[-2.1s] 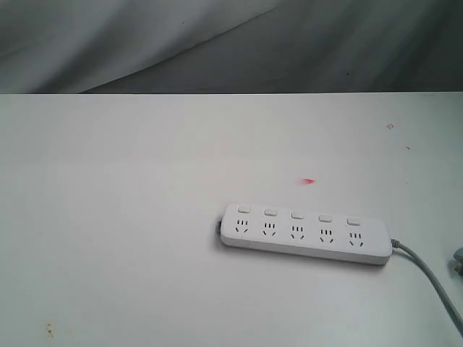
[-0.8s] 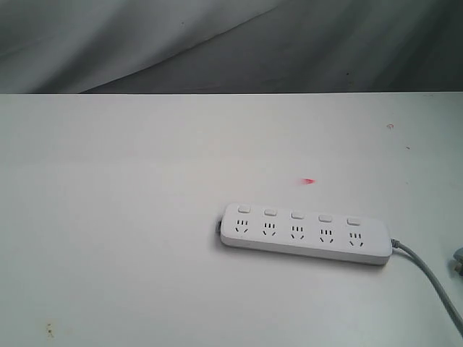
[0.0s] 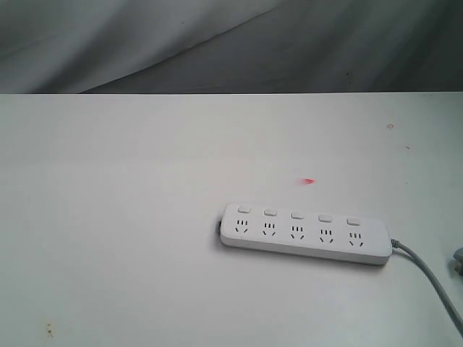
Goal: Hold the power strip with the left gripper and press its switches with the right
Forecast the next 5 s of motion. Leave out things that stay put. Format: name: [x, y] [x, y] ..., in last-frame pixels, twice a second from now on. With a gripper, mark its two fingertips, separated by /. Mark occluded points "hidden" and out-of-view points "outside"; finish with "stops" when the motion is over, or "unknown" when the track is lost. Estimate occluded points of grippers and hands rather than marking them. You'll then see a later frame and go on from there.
robot's left gripper: outside outside outside outside outside [22, 88]/[25, 107] [79, 138]/[68, 192] [157, 120]/[141, 165] [200, 131]/[187, 170] [242, 132]/[239, 168] [235, 160]/[223, 196]

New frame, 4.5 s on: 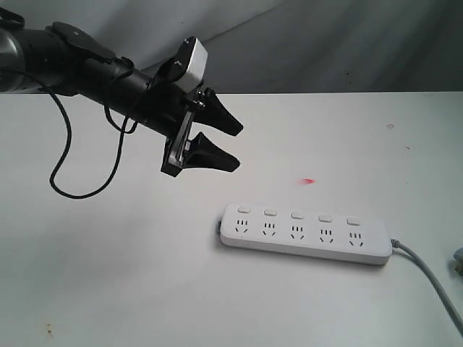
robot's left gripper: [242, 132]/[239, 168] [235, 160]/[223, 196] [229, 188]/[218, 221] [231, 186]/[219, 224] [251, 197]/[236, 242] [247, 203]/[237, 244] stops

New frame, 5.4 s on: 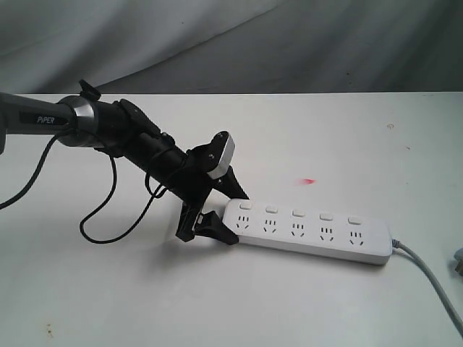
robot's right gripper: outside outside outside [378, 66]/[378, 66] [325, 142]/[325, 142] [276, 175]/[289, 156] [270, 175]/[284, 157] [250, 180]/[258, 157] [235, 196]/[243, 172] [240, 203]/[246, 178] [244, 210]/[251, 186]

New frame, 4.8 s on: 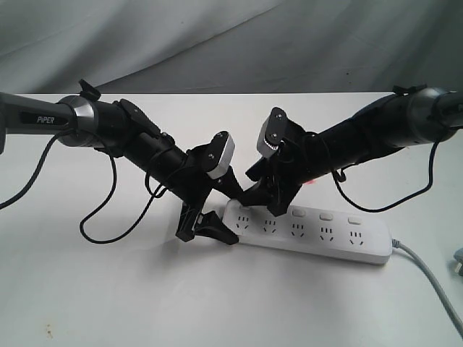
robot's right gripper: [239, 204]/[246, 180] [245, 209]/[252, 185] [243, 209]/[251, 186] [235, 210]/[243, 187] [266, 169]/[272, 144] [267, 197]/[272, 174] [262, 206]/[267, 183] [264, 211]/[271, 189] [265, 215]/[273, 195] [275, 211]/[284, 193] [271, 177]/[276, 153]

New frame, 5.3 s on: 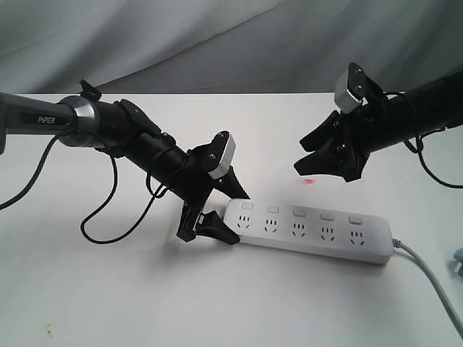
robot's right gripper: [294, 171]/[299, 148] [296, 196]/[303, 173] [293, 201]/[301, 178] [294, 203]/[301, 180] [293, 212]/[301, 190] [290, 215]/[299, 196] [292, 217]/[302, 199] [294, 216]/[305, 199] [329, 167]/[337, 145] [336, 165]/[349, 146] [324, 198]/[329, 176]

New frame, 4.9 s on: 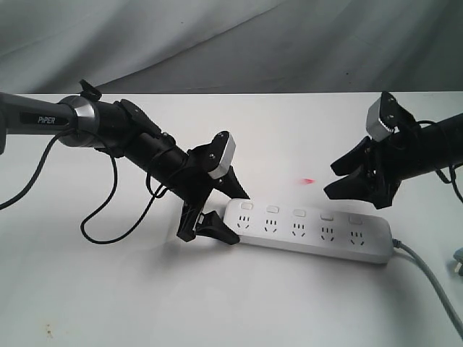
robot's right gripper: [325, 192]/[331, 169] [324, 205]/[328, 183] [323, 202]/[329, 181] [320, 209]/[326, 189] [321, 216]/[327, 196] [322, 214]/[328, 194] [332, 191]/[336, 168] [349, 191]/[353, 168] [349, 203]/[354, 182] [349, 217]/[353, 196] [351, 221]/[357, 200]

